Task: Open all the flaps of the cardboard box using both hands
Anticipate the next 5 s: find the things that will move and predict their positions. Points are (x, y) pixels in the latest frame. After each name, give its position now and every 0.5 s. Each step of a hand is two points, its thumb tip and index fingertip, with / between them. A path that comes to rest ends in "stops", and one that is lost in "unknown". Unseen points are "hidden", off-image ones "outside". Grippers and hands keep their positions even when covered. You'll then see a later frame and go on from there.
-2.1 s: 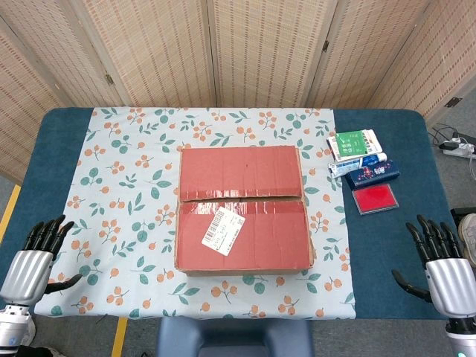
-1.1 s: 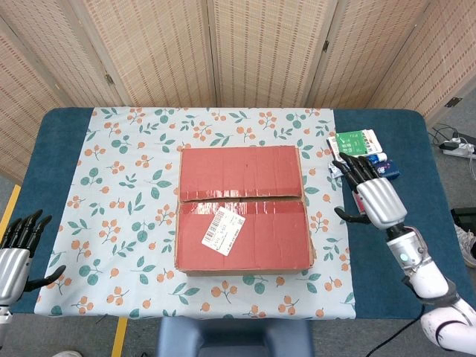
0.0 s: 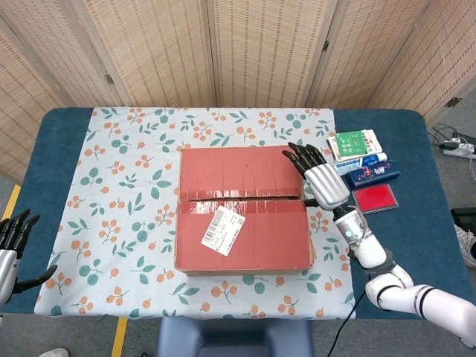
left robot hand: (57, 266)/(39, 216) (52, 265)/(33, 215) (45, 261)/(23, 212) (42, 259)/(21, 209) (49, 259)/(29, 211) (54, 256)/(35, 209) (54, 255)/(36, 208) (53, 255)/(34, 208) (54, 255)/(35, 207) (58, 255)/(40, 208) (60, 257)/(43, 209)
right robot hand: (293, 201)/(283, 152) (276, 172)/(268, 121) (272, 132)/(274, 83) (285, 117)/(293, 68) (288, 143)/(292, 95) (304, 185)/(304, 140) (302, 202)/(295, 168) (297, 213)/(286, 181) (294, 216)/(278, 180) (293, 228)/(270, 184) (295, 273)/(266, 219)

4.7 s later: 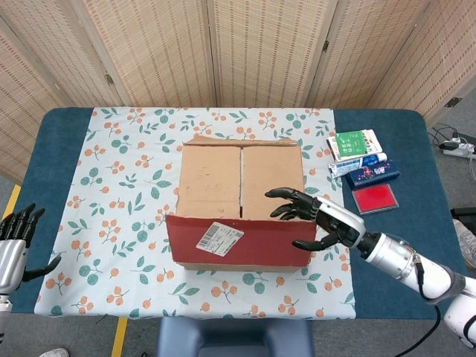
red cardboard box: (242, 206) (241, 220) (241, 224) (242, 222) (242, 222) (242, 222) (242, 222) (242, 222) (246, 223) (250, 224) (259, 221)
left robot hand: (60, 257)/(44, 209) (59, 257)/(43, 209) (60, 258)/(43, 210) (60, 259)/(43, 210) (59, 259)/(44, 213) (55, 260)/(42, 217) (50, 260)/(39, 223) (48, 259)/(38, 228) (49, 258)/(40, 227) (55, 259)/(47, 226) (59, 258)/(49, 221)
right robot hand: (293, 242)/(266, 194) (296, 293)/(266, 235) (299, 334)/(269, 270) (288, 294)/(270, 250) (255, 231)/(264, 217) (231, 214)/(245, 208) (222, 213)/(237, 210) (226, 216)/(239, 212) (242, 212)/(250, 210) (270, 199)/(277, 198) (318, 199)/(327, 197)

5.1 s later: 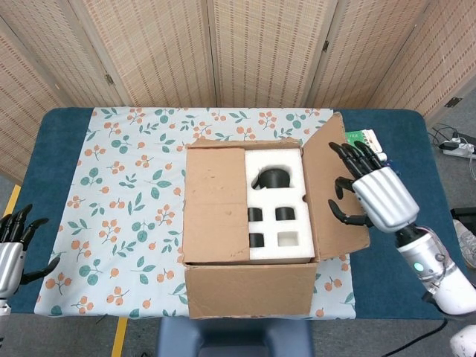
left robot hand: (59, 258)/(48, 219) (67, 259)/(58, 218) (85, 248)/(83, 205) (161, 218)/(173, 203) (211, 202)/(214, 208) (209, 190)/(208, 200) (195, 186)/(194, 198) (195, 193)/(195, 200) (222, 210)/(223, 214) (227, 208)/(229, 215) (242, 207)/(243, 218)
right robot hand: (329, 201)/(340, 198) (385, 226)/(386, 216) (404, 258)/(402, 232) (430, 271)/(428, 244) (451, 274)/(449, 247) (459, 274)/(457, 248) (451, 273)/(448, 247) (447, 271)/(444, 246) (450, 273)/(447, 248) (457, 277)/(454, 251) (461, 281)/(457, 255)

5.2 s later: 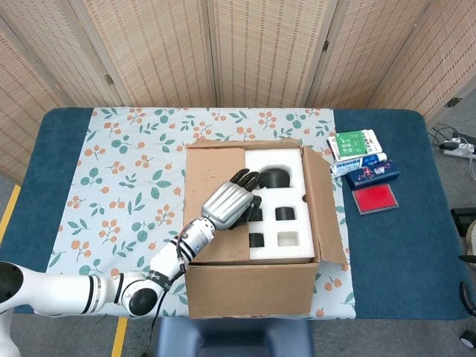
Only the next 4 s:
red cardboard box: (256, 224) (256, 224) (256, 224) (256, 224) (256, 224) (254, 224) (252, 219) (248, 216) (248, 219)
left robot hand: (251, 208)/(251, 219) (261, 203)/(257, 216) (255, 198)/(250, 210) (250, 196)/(244, 209) (244, 190)/(240, 202) (233, 182)/(230, 189) (187, 161)/(187, 164) (142, 149)/(144, 150) (126, 150)/(127, 151)
right robot hand: (462, 283)/(458, 257) outside outside outside outside (470, 289)/(466, 264) (462, 289)/(458, 263) (456, 287)/(452, 262) (452, 286)/(448, 261)

